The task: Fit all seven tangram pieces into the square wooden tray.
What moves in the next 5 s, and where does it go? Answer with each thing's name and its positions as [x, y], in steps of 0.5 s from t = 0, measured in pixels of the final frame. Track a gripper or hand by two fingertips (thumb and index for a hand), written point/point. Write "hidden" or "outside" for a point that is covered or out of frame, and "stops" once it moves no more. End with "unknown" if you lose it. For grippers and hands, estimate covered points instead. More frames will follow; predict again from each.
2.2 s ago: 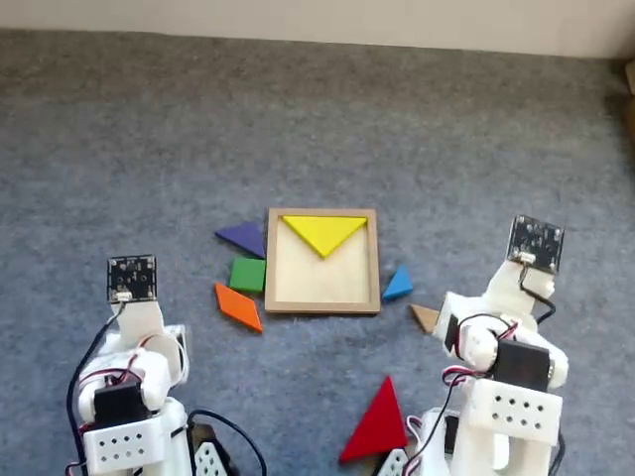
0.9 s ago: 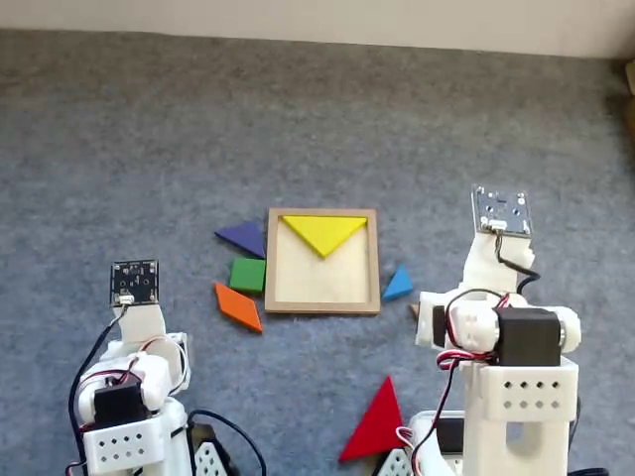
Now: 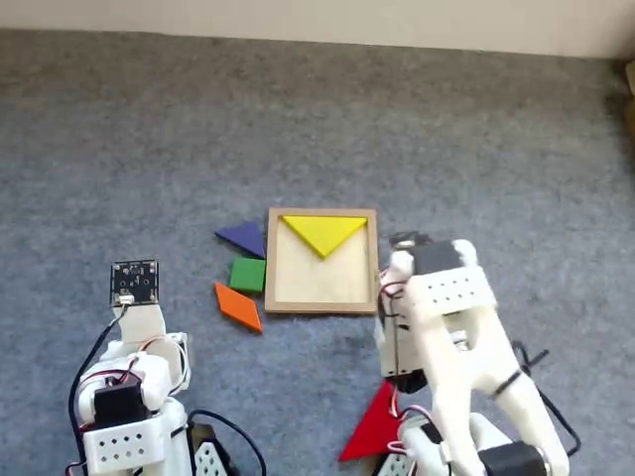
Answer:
large red triangle: [377, 424] [377, 424] [376, 415] [374, 417] [374, 417] [374, 417] [386, 375] [398, 332] [403, 315] stops
right gripper: [405, 388]/[443, 377] [387, 394]/[434, 377] [384, 375]/[432, 358] [383, 317]/[432, 309] [397, 311]/[446, 301] [440, 298]/[489, 295] [457, 301]/[505, 300] [473, 304]/[521, 306] [475, 301]/[523, 302] [454, 282]/[506, 270] [424, 294]/[478, 273]
human hand: outside outside outside outside outside outside outside [296, 300]/[295, 285] [144, 293]/[164, 268] outside outside

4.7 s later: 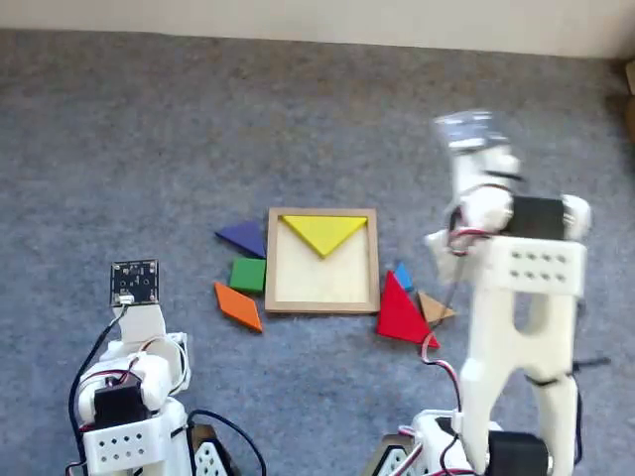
large red triangle: [403, 315] [403, 315] [403, 315] hidden hidden hidden hidden hidden hidden [354, 258] [354, 258]
right gripper: [446, 274]/[499, 258] [410, 307]/[464, 283] [382, 336]/[436, 304] [381, 344]/[435, 311] [382, 350]/[435, 317] [387, 350]/[430, 321] [390, 348]/[424, 323] [387, 334]/[420, 312] [351, 283]/[385, 267] [334, 260]/[370, 253] [331, 257]/[368, 252]

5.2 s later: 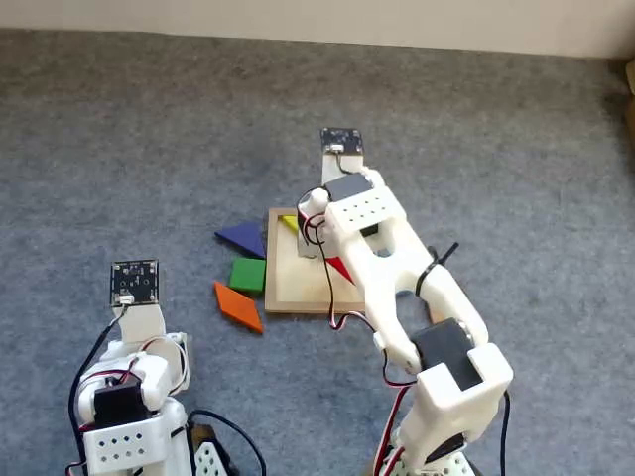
small blue triangle: hidden hidden [398, 284] [398, 284] [398, 284] [398, 284] [400, 284] [402, 284] hidden [383, 244] [347, 260]
right gripper: [331, 257]/[368, 252] [328, 257]/[370, 252] [328, 257]/[373, 252] [341, 254]/[386, 252] [384, 240]/[429, 246] [389, 265]/[434, 274] [384, 282]/[422, 293] [390, 280]/[415, 288] [397, 264]/[422, 269] [385, 260]/[406, 249] [349, 276]/[359, 254]

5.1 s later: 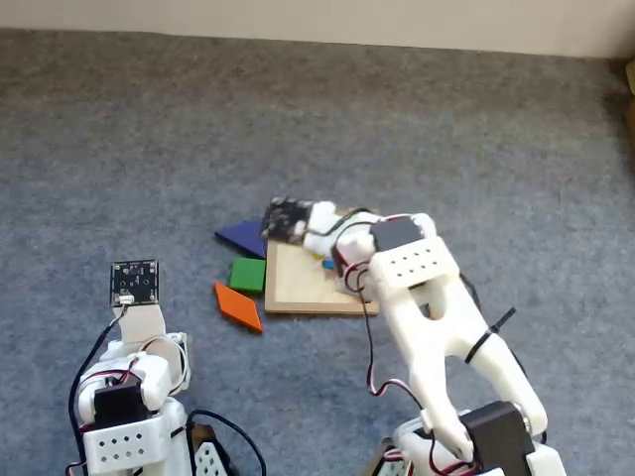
small blue triangle: [338, 264] hidden hidden [301, 280] [301, 280] hidden hidden hidden hidden [281, 228] [281, 228]
right gripper: [340, 281]/[348, 257] [331, 296]/[335, 272] [327, 298]/[332, 255] [314, 297]/[337, 261] [304, 290]/[324, 264] [297, 276]/[315, 255] [292, 266]/[310, 246] [291, 276]/[306, 258] [284, 267]/[299, 249] [280, 261]/[295, 243] [303, 281]/[318, 263]

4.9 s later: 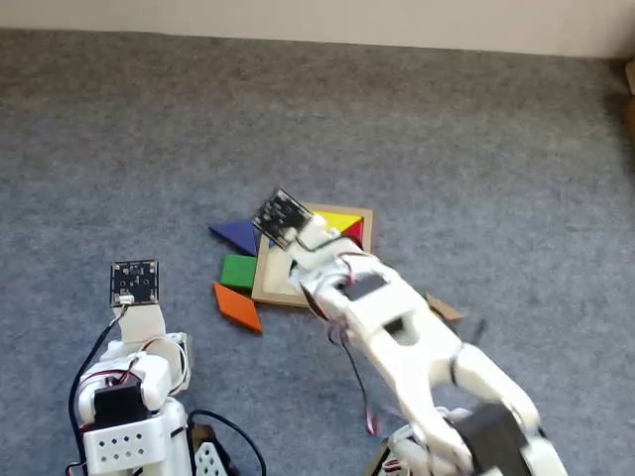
left gripper: [161, 350]/[173, 350] [161, 350]/[173, 350] [161, 350]/[173, 350] [161, 350]/[173, 350] [161, 350]/[173, 350] [150, 332]/[162, 333] [134, 300]/[146, 303] [128, 286]/[146, 291] [162, 264]/[214, 269] [188, 261]/[246, 270] [199, 263]/[252, 274]
right gripper: [296, 277]/[311, 258] [331, 300]/[347, 283] [367, 251]/[387, 247] [381, 280]/[401, 280] [395, 308]/[415, 312] [397, 331]/[417, 334] stops

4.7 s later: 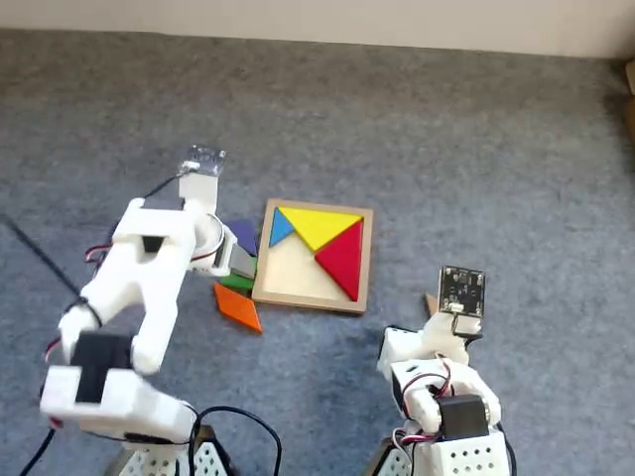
green square: [238, 272] [231, 271] [221, 268] [241, 270] hidden [297, 260] [297, 257] [294, 250] stops
left gripper: [196, 263]/[254, 274] [201, 264]/[251, 274] [204, 260]/[241, 276] [227, 262]/[264, 282] [271, 249]/[303, 271] [277, 248]/[309, 270] [270, 254]/[304, 275] [260, 243]/[294, 259] [244, 230]/[282, 242] [213, 218]/[260, 222] [208, 224]/[262, 226]

